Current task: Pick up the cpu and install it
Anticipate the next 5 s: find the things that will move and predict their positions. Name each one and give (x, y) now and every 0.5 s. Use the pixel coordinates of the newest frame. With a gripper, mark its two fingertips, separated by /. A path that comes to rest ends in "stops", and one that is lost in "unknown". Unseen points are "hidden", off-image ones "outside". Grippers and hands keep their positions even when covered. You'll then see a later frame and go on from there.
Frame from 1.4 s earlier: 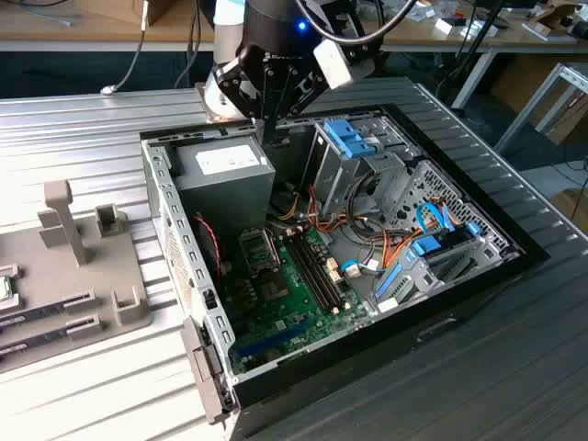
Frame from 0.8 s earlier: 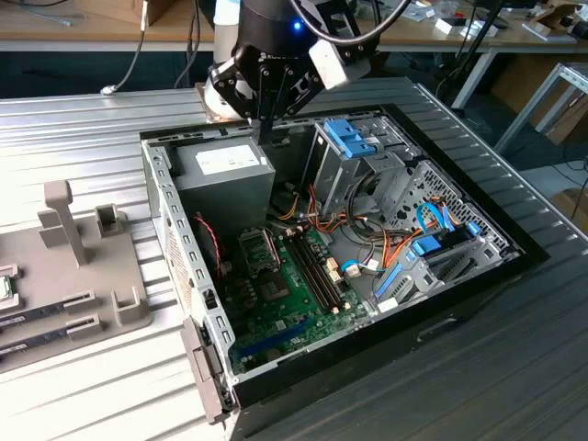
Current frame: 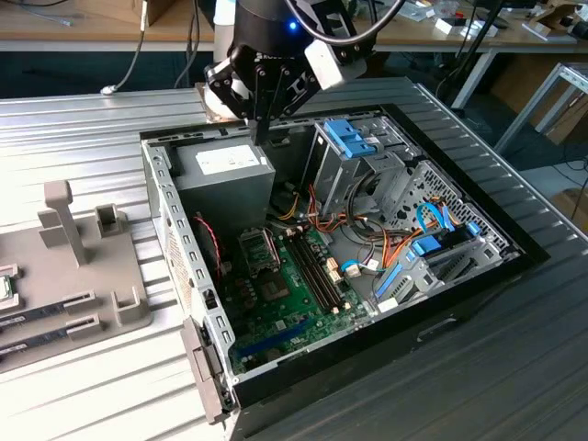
gripper: (257, 139)/(257, 139) (255, 139)/(254, 139) (253, 140)/(252, 140) (251, 140)/(250, 140) (249, 140)/(249, 140) (247, 140)/(247, 141) (246, 141)/(246, 141) (245, 141)/(244, 141) stops

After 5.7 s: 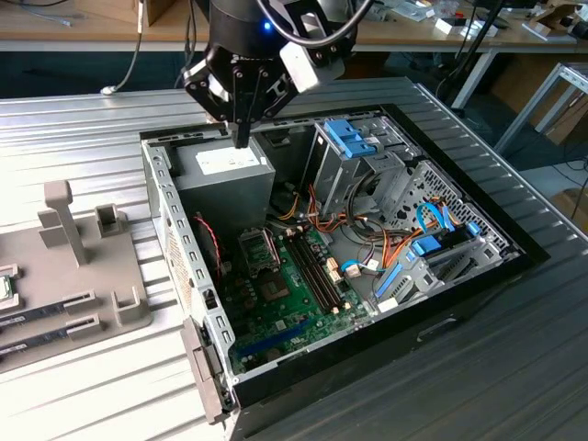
gripper: (239, 142)/(239, 142) (238, 142)/(237, 142) (237, 142)/(236, 142) (236, 142)/(235, 142) (235, 143)/(234, 143) (233, 143)/(233, 143) (232, 143)/(232, 143) (230, 143)/(230, 143) (229, 144)/(229, 144) stops

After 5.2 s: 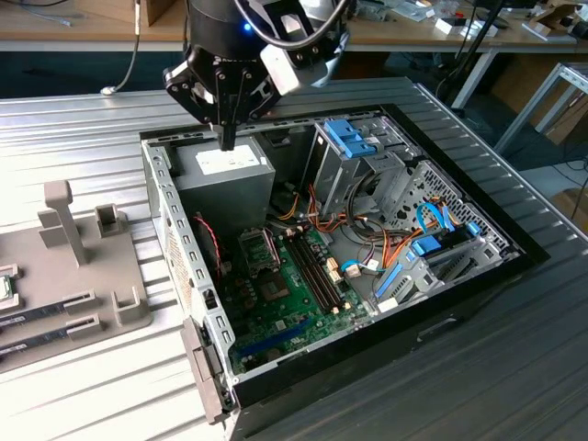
gripper: (225, 144)/(224, 144) (223, 144)/(223, 144) (222, 145)/(221, 145) (220, 145)/(220, 145) (218, 145)/(218, 145) (216, 146)/(216, 146) (215, 146)/(215, 146) (213, 146)/(213, 146) (211, 147)/(211, 147) stops

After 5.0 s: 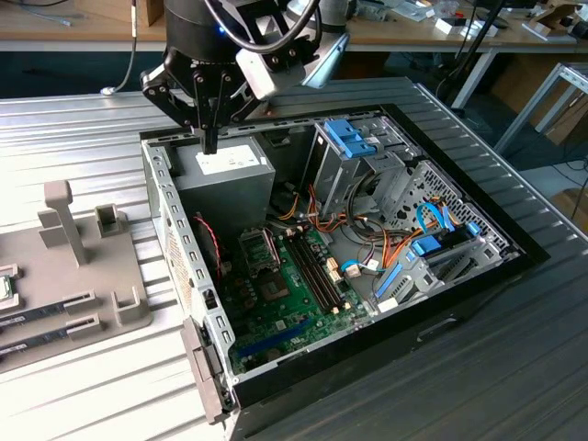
gripper: (208, 147)/(207, 148) (207, 148)/(206, 148) (204, 148)/(204, 148) (203, 149)/(202, 149) (201, 149)/(200, 149) (199, 149)/(198, 149) (197, 150)/(197, 150) (195, 150)/(195, 150) (194, 151)/(194, 151) stops

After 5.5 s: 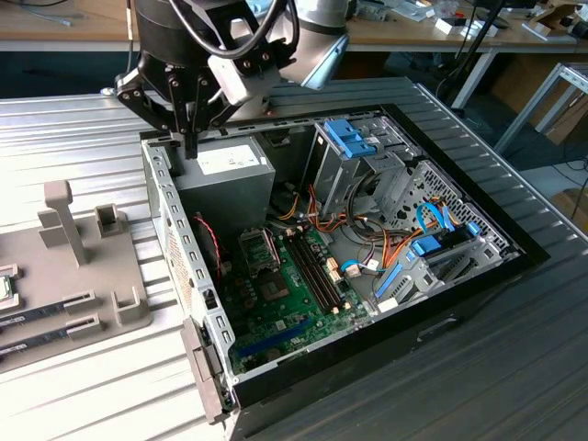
gripper: (189, 152)/(188, 152) (186, 152)/(186, 152) (185, 152)/(184, 152) (184, 153)/(183, 153) (182, 153)/(181, 153) (180, 154)/(179, 154) (177, 154)/(176, 154) (175, 154)/(175, 155) (173, 155)/(172, 155) (171, 155)/(171, 155) (168, 156)/(168, 156)

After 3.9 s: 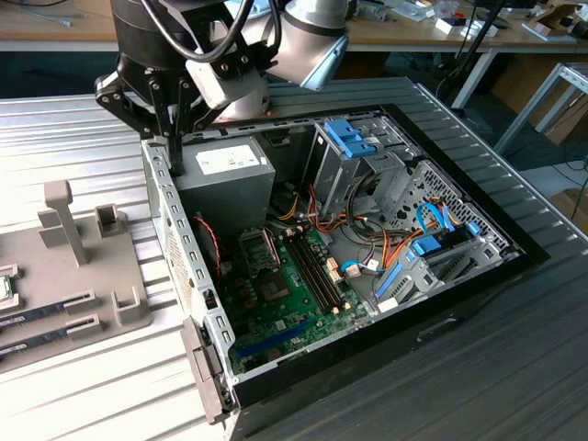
gripper: (174, 155)/(173, 155) (172, 155)/(171, 155) (169, 156)/(168, 156) (166, 156)/(166, 157) (164, 157)/(163, 157) (161, 157)/(161, 157) (158, 158)/(158, 158) (156, 158)/(156, 159) (154, 159)/(153, 159) (152, 159)/(151, 159) (149, 160)/(148, 160)

